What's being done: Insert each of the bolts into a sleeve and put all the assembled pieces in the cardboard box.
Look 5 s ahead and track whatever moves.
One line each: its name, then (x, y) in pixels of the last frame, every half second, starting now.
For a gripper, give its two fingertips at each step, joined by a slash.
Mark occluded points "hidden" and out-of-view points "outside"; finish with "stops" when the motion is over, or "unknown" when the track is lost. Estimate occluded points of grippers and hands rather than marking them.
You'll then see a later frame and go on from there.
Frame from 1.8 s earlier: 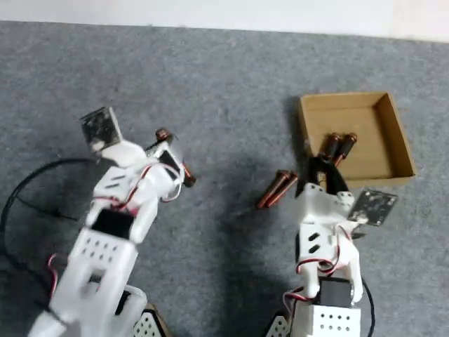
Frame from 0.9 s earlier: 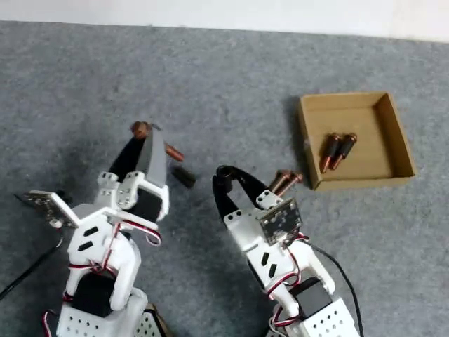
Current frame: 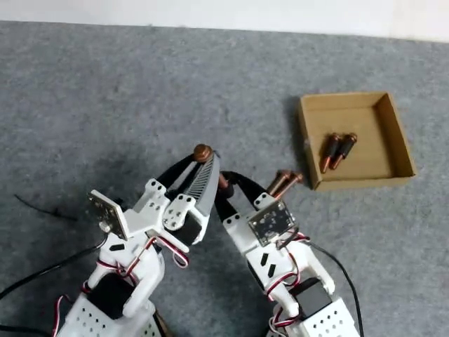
black sleeve: (225, 186) (225, 187) (225, 188) (225, 189) (225, 190) (225, 190) (225, 193) stops
left gripper: (200, 154)/(215, 152) (199, 153)/(215, 151) (198, 152)/(214, 150) (198, 153)/(212, 151) (194, 153)/(209, 151) (190, 153)/(205, 150) (193, 155)/(208, 152) (194, 156)/(209, 153) (194, 156)/(209, 153) (194, 156)/(209, 154) (198, 161)/(212, 158)
right gripper: (217, 183)/(231, 173) (217, 185)/(231, 175) (217, 186)/(231, 176) (217, 187)/(231, 176) (216, 187)/(231, 177) (216, 187)/(231, 178) (216, 190)/(230, 180) stops

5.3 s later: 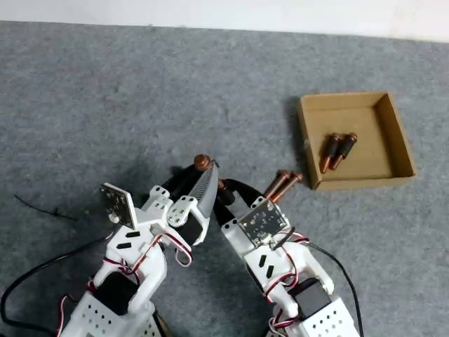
copper bolt: (213, 177) (216, 183) (225, 187) (235, 192) (241, 188) (274, 176) (313, 161) (353, 151) (367, 163) (366, 172) (366, 172)
black sleeve: (224, 194) (224, 193) (225, 188) (234, 192) (240, 187) (274, 174) (312, 159) (335, 150) hidden hidden hidden
left gripper: (200, 164)/(215, 161) (203, 169)/(217, 167) (211, 173)/(234, 175) (194, 162)/(231, 168) (184, 157)/(215, 156) (177, 151)/(183, 152) stops
right gripper: (215, 192)/(229, 181) (215, 192)/(229, 181) (217, 192)/(231, 181) (224, 190)/(240, 178) (230, 185)/(246, 175) (262, 171)/(279, 165) (302, 154)/(319, 154) (345, 145)/(358, 152) (364, 157)/(372, 171) (352, 159)/(364, 172) (326, 159)/(344, 168)

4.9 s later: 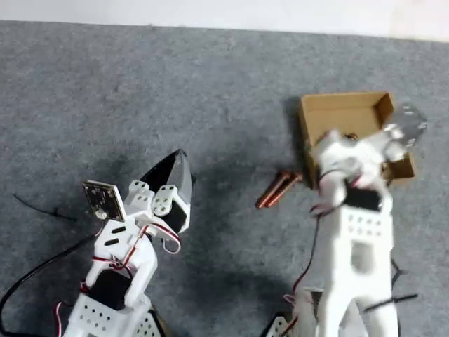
left gripper: (177, 151)/(183, 152) (177, 151)/(183, 152) (177, 151)/(183, 152) (177, 151)/(183, 152) (172, 150)/(177, 151) (142, 146)/(147, 147) (112, 142)/(118, 144) (97, 141)/(103, 143) (92, 141)/(98, 143) stops
right gripper: (337, 153)/(354, 162) (284, 185)/(304, 190) (295, 197)/(314, 203) (309, 203)/(327, 211) (297, 200)/(316, 206) (275, 197)/(295, 197) (252, 194)/(274, 188) (223, 191)/(243, 181) (190, 189)/(207, 176) (176, 186)/(191, 173) (177, 183)/(189, 170)

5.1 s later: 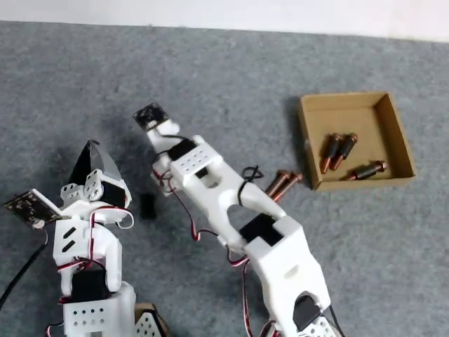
black sleeve: hidden hidden hidden hidden (307, 192) (325, 193) (342, 193) (358, 201) (362, 201) stops
left gripper: (90, 141)/(96, 143) (90, 141)/(96, 143) (90, 141)/(96, 143) (135, 146)/(141, 147) (180, 151)/(186, 152) (216, 164)/(226, 172) (253, 177)/(265, 193) (261, 185)/(275, 198) (261, 185)/(276, 196) (263, 185)/(276, 196) (265, 186)/(278, 197)
right gripper: (177, 183)/(188, 170) (191, 171)/(202, 159) (233, 145)/(247, 138) (266, 169)/(281, 165) (299, 192)/(315, 192) (316, 192)/(333, 195) (333, 192)/(351, 198) (348, 199)/(365, 207) (353, 198)/(369, 208) stops

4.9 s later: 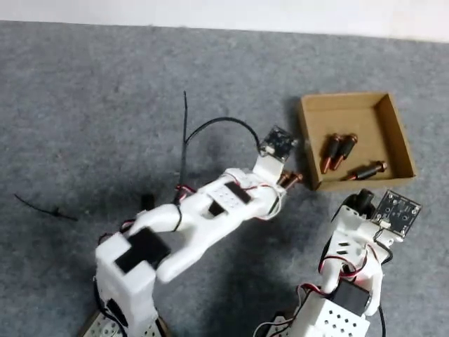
black sleeve: (363, 201) (363, 201) (363, 201) (363, 201) (363, 201) (363, 201) (363, 201) (363, 201) (363, 201) (343, 195) (294, 180)
copper bolt: (274, 188) hidden hidden hidden hidden hidden hidden (265, 188) (261, 188) (249, 184) (235, 173)
left gripper: (265, 186)/(277, 197) (266, 185)/(279, 195) (264, 182)/(278, 191) (262, 180)/(276, 189) (261, 179)/(275, 188) (259, 177)/(273, 187) (261, 176)/(276, 186) (264, 176)/(278, 184) (262, 176)/(273, 183) (249, 172)/(260, 177) (232, 161)/(245, 165)
right gripper: (353, 198)/(370, 208) (353, 198)/(370, 208) (353, 198)/(370, 208) (353, 198)/(370, 208) (353, 198)/(370, 208) (353, 198)/(370, 208) (353, 198)/(370, 208) (353, 198)/(370, 208) (353, 198)/(370, 208) (333, 193)/(350, 200) (285, 180)/(301, 179)

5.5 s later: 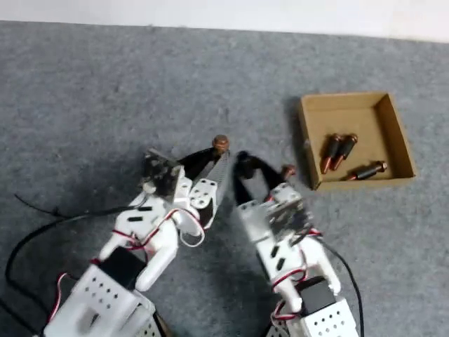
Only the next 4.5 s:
black sleeve: (245, 165) (218, 182) (220, 185) (220, 185) (220, 185) (220, 187) (222, 185) (224, 186) (236, 180) (253, 173)
copper bolt: (222, 161) (175, 145) (213, 165) (214, 164) (203, 157) (208, 162) (217, 179) (225, 187) (237, 180) (253, 174)
left gripper: (216, 150)/(229, 152) (163, 135)/(178, 132) (205, 152)/(221, 152) (206, 152)/(222, 152) (191, 147)/(206, 145) (196, 153)/(212, 151) (206, 170)/(222, 168) (208, 166)/(250, 180) (160, 148)/(198, 141) (158, 147)/(196, 140)
right gripper: (236, 167)/(253, 159) (210, 185)/(225, 174) (210, 187)/(227, 177) (210, 187)/(227, 177) (210, 187)/(227, 177) (211, 189)/(227, 178) (214, 187)/(230, 177) (215, 187)/(232, 176) (226, 180)/(243, 171) (242, 173)/(260, 165)

